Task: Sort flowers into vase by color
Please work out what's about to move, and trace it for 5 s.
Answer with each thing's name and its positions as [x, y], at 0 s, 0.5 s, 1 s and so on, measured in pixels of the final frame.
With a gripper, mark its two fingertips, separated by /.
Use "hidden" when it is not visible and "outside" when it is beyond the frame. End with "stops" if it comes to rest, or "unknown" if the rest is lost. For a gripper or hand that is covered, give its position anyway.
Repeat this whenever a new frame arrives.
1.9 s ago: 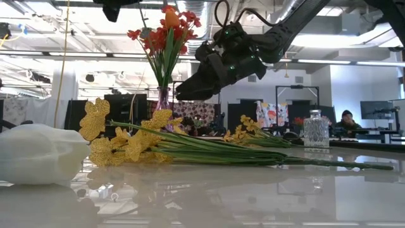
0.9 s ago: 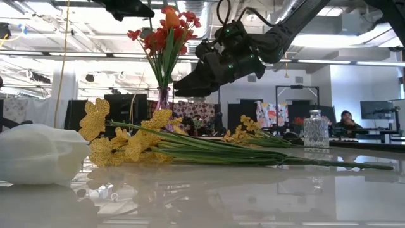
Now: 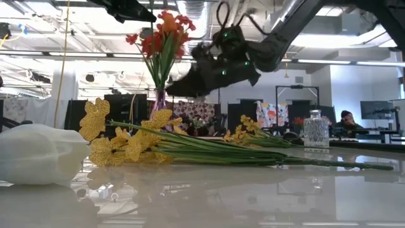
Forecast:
orange tulip: [166, 56] [171, 60] [174, 61] [176, 63] [177, 65] [175, 64] [173, 62] [170, 60] [166, 57] stops
orange tulip: [152, 10] [149, 12] [149, 14] [149, 15] [149, 15] [153, 18] [157, 22] [161, 28] [160, 44] [159, 50] [158, 51]
robot's left gripper: [156, 20]/[156, 20] [154, 23]/[154, 23] [154, 25]/[154, 25] [152, 28]/[152, 28] [153, 26]/[153, 26] [152, 26]/[152, 26] [160, 41]/[160, 41] [161, 54]/[161, 54] [159, 74]/[159, 74] [158, 75]/[159, 75] [151, 57]/[153, 55]
robot's right gripper: [165, 88]/[167, 94] [166, 87]/[170, 91] [165, 92]/[169, 95] [153, 100]/[158, 104] [147, 101]/[153, 105] [142, 100]/[150, 104] [141, 101]/[151, 104] [141, 102]/[151, 105] [141, 104]/[151, 107] [142, 104]/[151, 107] [147, 108]/[156, 110]

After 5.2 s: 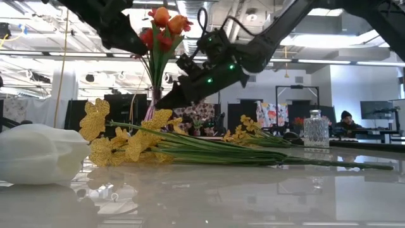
yellow flower bunch: [261, 136] [261, 136] [261, 136] [261, 136] [273, 108] [288, 73] [302, 46] [308, 57] [306, 72] [305, 82] [298, 86]
robot's left gripper: [145, 53]/[147, 51] [125, 74]/[124, 70] [135, 83]/[132, 80] [135, 81]/[131, 78] [136, 77]/[133, 74] [132, 81]/[126, 77] [133, 79]/[127, 75] [136, 73]/[131, 69] stops
robot's right gripper: [154, 106]/[162, 107] [215, 125]/[217, 130] [271, 142]/[275, 138] [268, 138]/[278, 137] [269, 150]/[274, 148] [270, 104]/[271, 104] [301, 55]/[301, 55] [305, 65]/[306, 65] [303, 81]/[305, 81] [311, 83]/[319, 83] [306, 60]/[310, 74]

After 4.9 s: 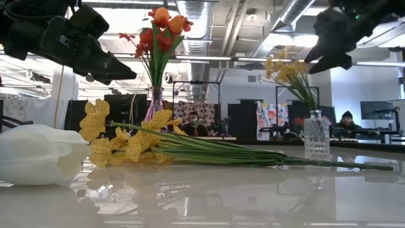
yellow flower bunch: [196, 146] [196, 146] [196, 146] [196, 146] [196, 146] [202, 105] [243, 65] [305, 44] [339, 34] [331, 45] [322, 55]
robot's left gripper: [135, 75]/[130, 71] [135, 75]/[130, 71] [135, 75]/[130, 71] [138, 69]/[132, 66] [137, 69]/[131, 65] [137, 70]/[133, 65] [137, 71]/[132, 67] [138, 73]/[134, 70] [139, 71]/[136, 68] [142, 63]/[139, 60] [140, 71]/[137, 68]
robot's right gripper: [304, 63]/[309, 74] [321, 55]/[319, 77] [294, 58]/[283, 86] [271, 110]/[262, 124] [267, 165]/[265, 163] [280, 169]/[280, 168] [287, 58]/[287, 58] [312, 38]/[313, 39] [343, 65]/[344, 65] [320, 63]/[321, 64] [314, 73]/[315, 74]

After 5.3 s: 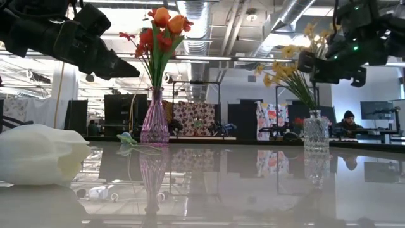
yellow flower bunch: [318, 61] [315, 65] [313, 69] [312, 69] [312, 70] [313, 73] stops
robot's left gripper: [139, 73]/[136, 71] [139, 74]/[135, 72] [139, 74]/[135, 71] [139, 74]/[135, 71] [138, 74]/[135, 72] [138, 75]/[135, 71] [138, 76]/[135, 73] [137, 77]/[134, 74] [137, 79]/[133, 76] [136, 81]/[133, 78] [133, 86]/[130, 84]
robot's right gripper: [311, 81]/[312, 81] [312, 84]/[314, 84] [315, 91]/[317, 91] [310, 84]/[320, 85] [310, 79]/[322, 78] [311, 89]/[320, 89] [339, 91]/[346, 92] [341, 45]/[345, 58] outside/[333, 5] [171, 27]/[177, 46] [139, 135]/[152, 140]

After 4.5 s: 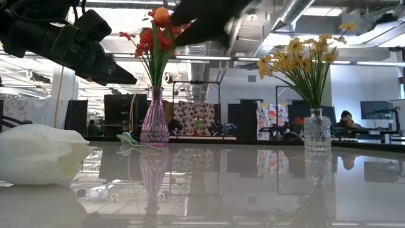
white and blue tulip: [134, 142] [134, 142] [137, 143] [161, 145] [251, 149] [255, 150] [256, 150] [256, 150] [257, 150] hidden hidden
robot's left gripper: [136, 81]/[133, 78] [133, 86]/[130, 84] [131, 92]/[128, 91] [129, 97]/[126, 95] [120, 109]/[117, 108] [127, 98]/[125, 96] stops
robot's right gripper: [171, 27]/[177, 46] [139, 135]/[152, 140] [148, 162]/[155, 161] [231, 137]/[231, 137] [355, 140]/[354, 141] [331, 130]/[324, 135] [285, 163]/[283, 161] [254, 153]/[254, 151] [267, 163]/[267, 159] [268, 143]/[268, 143] outside

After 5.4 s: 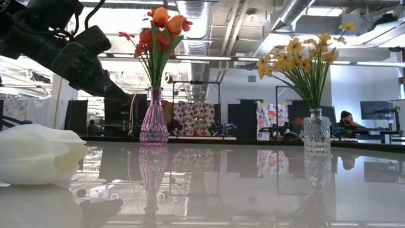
white and blue tulip: hidden hidden [315, 37] [317, 38] [320, 39] [325, 37] [321, 38] [313, 39] [311, 40] [308, 47] [308, 51]
robot's left gripper: [128, 98]/[126, 96] [134, 88]/[132, 86] [133, 89]/[131, 87] [133, 90]/[131, 88] [133, 90]/[130, 88] [132, 92]/[130, 90] stops
robot's right gripper: outside [308, 18]/[308, 18] [304, 45]/[304, 45] [305, 58]/[305, 58] [309, 57]/[309, 57] [312, 53]/[312, 53] [312, 52]/[312, 52] [309, 54]/[309, 54] [307, 55]/[307, 55] [305, 70]/[306, 70] [302, 71]/[302, 71]

